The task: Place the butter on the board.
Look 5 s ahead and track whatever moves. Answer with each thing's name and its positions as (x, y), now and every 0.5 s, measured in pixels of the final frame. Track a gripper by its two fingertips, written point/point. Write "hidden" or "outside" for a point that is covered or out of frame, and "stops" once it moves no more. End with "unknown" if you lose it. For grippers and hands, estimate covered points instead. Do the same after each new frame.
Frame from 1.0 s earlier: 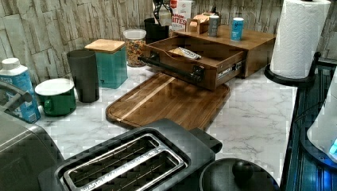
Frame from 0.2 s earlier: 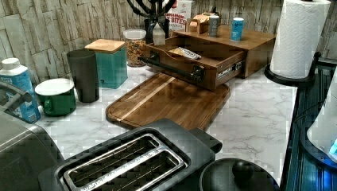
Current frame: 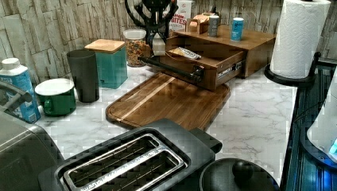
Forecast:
pale butter stick: (159, 45) (167, 81) (178, 107) (175, 113) (171, 112) stops
black robot gripper: (151, 46)/(166, 44) (158, 82)/(173, 76) (169, 108)/(183, 102) (167, 117)/(182, 112) (159, 116)/(180, 113) (155, 113)/(185, 108) (155, 113)/(187, 107) (157, 114)/(189, 107) (156, 113)/(189, 107) stops

